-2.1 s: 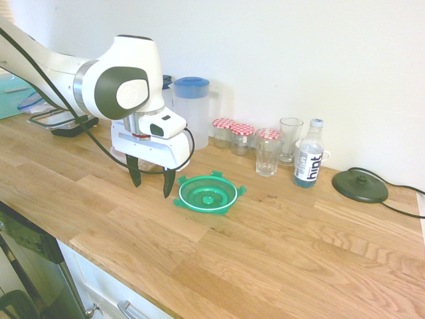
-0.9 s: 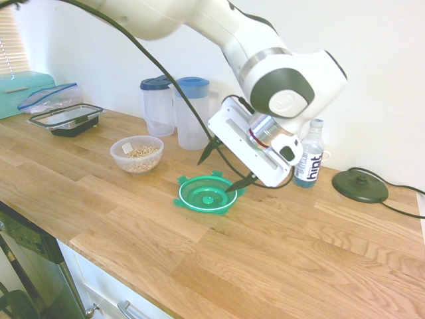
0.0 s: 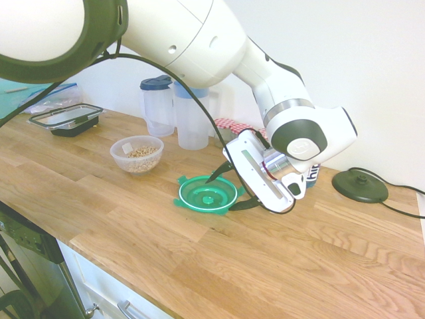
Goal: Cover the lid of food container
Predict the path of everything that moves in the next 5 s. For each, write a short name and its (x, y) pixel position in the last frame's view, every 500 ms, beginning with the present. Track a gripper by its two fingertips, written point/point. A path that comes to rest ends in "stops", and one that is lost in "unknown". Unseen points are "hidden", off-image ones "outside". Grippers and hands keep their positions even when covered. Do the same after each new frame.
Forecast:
green lid with white handle: (209, 194) (209, 194) (207, 194) (205, 194) (201, 183) (202, 148) (215, 138) (191, 122) (162, 111) (145, 113) (141, 122)
gripper: (230, 208)/(211, 185) (228, 210)/(211, 186) (222, 212)/(210, 196) (216, 211)/(212, 206) (215, 200)/(215, 199) (211, 148)/(211, 148) (231, 127)/(231, 127) (200, 108)/(200, 108) (159, 93)/(159, 93) (137, 94)/(137, 94) (133, 105)/(133, 105)

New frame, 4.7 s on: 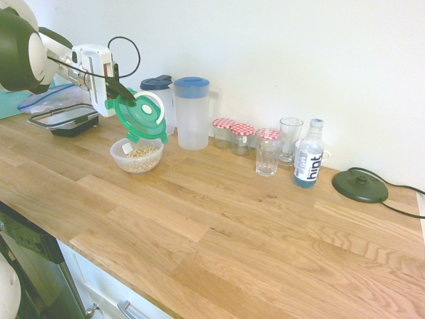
green lid with white handle: (141, 117) (140, 125) (135, 131) (135, 134) (133, 135) (131, 138) (130, 141) (124, 142) (122, 145) stops
clear plastic bowl of grains: (137, 155) (137, 155) (136, 155) (134, 155) (132, 155) (131, 155) (131, 155) (128, 155) (125, 156) stops
gripper: (132, 98)/(132, 98) (133, 107)/(133, 107) (126, 116)/(126, 116) (126, 119)/(126, 119) (124, 121)/(124, 121) (121, 121)/(121, 129) (111, 125)/(110, 141) (105, 119)/(101, 140) (100, 123)/(92, 142) (82, 115)/(66, 126) (119, 116)/(93, 115)

